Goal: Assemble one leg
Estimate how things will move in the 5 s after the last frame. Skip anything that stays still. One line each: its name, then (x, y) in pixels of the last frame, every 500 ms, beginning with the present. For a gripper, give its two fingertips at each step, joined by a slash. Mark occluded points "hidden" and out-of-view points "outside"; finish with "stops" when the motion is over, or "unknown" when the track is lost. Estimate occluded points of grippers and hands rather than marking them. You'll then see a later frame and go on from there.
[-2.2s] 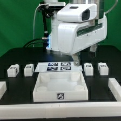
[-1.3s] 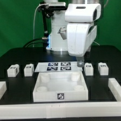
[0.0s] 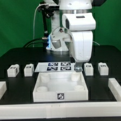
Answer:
white square tabletop: (61, 86) (61, 86) (61, 86) (62, 87) (62, 87) (63, 88) (81, 92) (87, 93) (90, 93) stops
gripper: (78, 70)/(73, 63) (70, 71)/(66, 64) (60, 80)/(59, 72) (60, 79)/(59, 75) (59, 77)/(59, 76) (59, 77)/(59, 77) (75, 81)/(75, 80) (83, 82)/(83, 81) (84, 82)/(84, 81) (84, 85)/(83, 79) (84, 87)/(82, 78)

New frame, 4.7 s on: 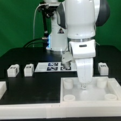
gripper: (84, 86)/(82, 78) (84, 86)/(83, 77) (92, 68)/(96, 61) (94, 67)/(105, 62) (99, 62)/(116, 60) (97, 62)/(114, 60) (98, 63)/(115, 63) (98, 64)/(115, 64) (97, 67)/(113, 67) (99, 67)/(111, 67) (101, 67)/(109, 67)

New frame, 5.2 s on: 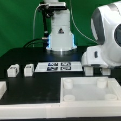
white tagged table leg: (105, 69) (105, 65) (106, 58) (106, 54) (108, 49) (110, 52) (112, 58) (112, 69) (112, 79) (112, 81) (113, 81)
gripper: (101, 67)/(109, 67) (101, 62)/(108, 62) (101, 52)/(109, 51) (100, 58)/(109, 57) (104, 40)/(114, 39) (105, 48)/(115, 46) (105, 54)/(115, 53) (104, 64)/(114, 63) (105, 76)/(115, 75) (105, 77)/(115, 76) (107, 77)/(117, 75)

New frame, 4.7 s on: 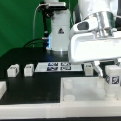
white tagged table leg: (112, 81) (114, 81) (113, 82) (112, 84) (112, 86) stops
gripper: (105, 77)/(115, 76) (108, 76)/(118, 75) (106, 76)/(116, 75) (105, 80)/(115, 78) (105, 82)/(115, 80) (100, 83)/(120, 80) (99, 83)/(120, 80) (99, 71)/outside (100, 78)/outside (99, 82)/outside (105, 81)/(116, 79)

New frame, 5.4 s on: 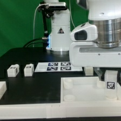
gripper: (105, 80)/(117, 81) (108, 79)/(114, 83) (106, 77)/(116, 86) (100, 79)/outside (100, 82)/outside (106, 81)/(117, 83) (108, 81)/(113, 85) (108, 80)/(112, 86) (102, 81)/outside (99, 84)/outside (105, 83)/(117, 83)

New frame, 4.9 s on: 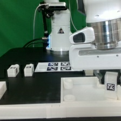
gripper: (106, 83)/(117, 83) (107, 82)/(113, 85) (108, 81)/(112, 87) (103, 80)/outside (96, 85)/(120, 83) (102, 84)/(114, 84) (105, 83)/(112, 87) (108, 82)/(110, 86) (107, 80)/outside (100, 83)/outside (102, 84)/outside

